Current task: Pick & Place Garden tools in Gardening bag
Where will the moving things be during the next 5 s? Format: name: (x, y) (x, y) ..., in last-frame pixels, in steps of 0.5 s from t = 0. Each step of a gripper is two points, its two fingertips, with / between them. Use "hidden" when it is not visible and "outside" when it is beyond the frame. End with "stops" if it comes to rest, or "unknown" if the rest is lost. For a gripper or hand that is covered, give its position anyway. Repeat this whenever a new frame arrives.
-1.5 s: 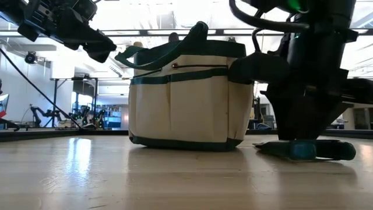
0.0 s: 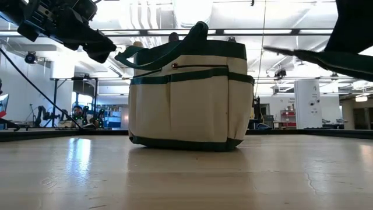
green-handled garden shears: (331, 61) (310, 56) (288, 50) (275, 47) hidden hidden (285, 5) (270, 14) (252, 26) (234, 38) (230, 45)
robot's right gripper: (323, 66)/(323, 66) (307, 60)/(307, 60) (284, 31)/(284, 32) (266, 35)/(266, 36) (256, 18)/(256, 19) outside outside (257, 9)/(257, 10) (238, 17)/(238, 17) (228, 30)/(229, 31) (225, 46)/(226, 47)

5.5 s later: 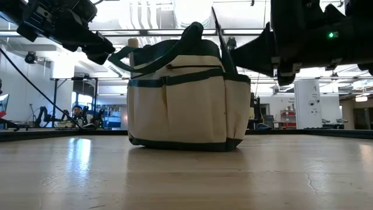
green-handled garden shears: (226, 53) (228, 60) (230, 66) (231, 66) (232, 65) stops
robot's right gripper: (225, 59)/(225, 59) (229, 70)/(229, 70) (230, 75)/(230, 75) (230, 72)/(232, 75) (237, 78)/(239, 81) (241, 72)/(244, 76) (277, 35)/(275, 42) (309, 29)/(309, 29) (295, 37)/(295, 38) (309, 44)/(309, 44) (298, 61)/(298, 61)

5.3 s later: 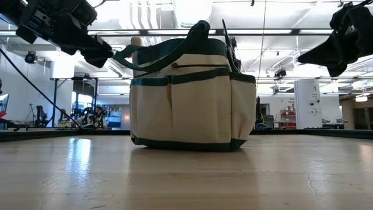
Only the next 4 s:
robot's left gripper: (113, 55)/(101, 46) (99, 59)/(86, 49) (96, 59)/(86, 53) (92, 55)/(81, 50) (84, 50)/(69, 44) stops
robot's right gripper: (298, 61)/(298, 61) (298, 61)/(298, 61) (298, 61)/(298, 61) (298, 61)/(298, 61) (298, 61)/(298, 61) (298, 61)/(298, 61) (297, 66)/(297, 66) (296, 80)/(296, 80) (296, 82)/(296, 82)

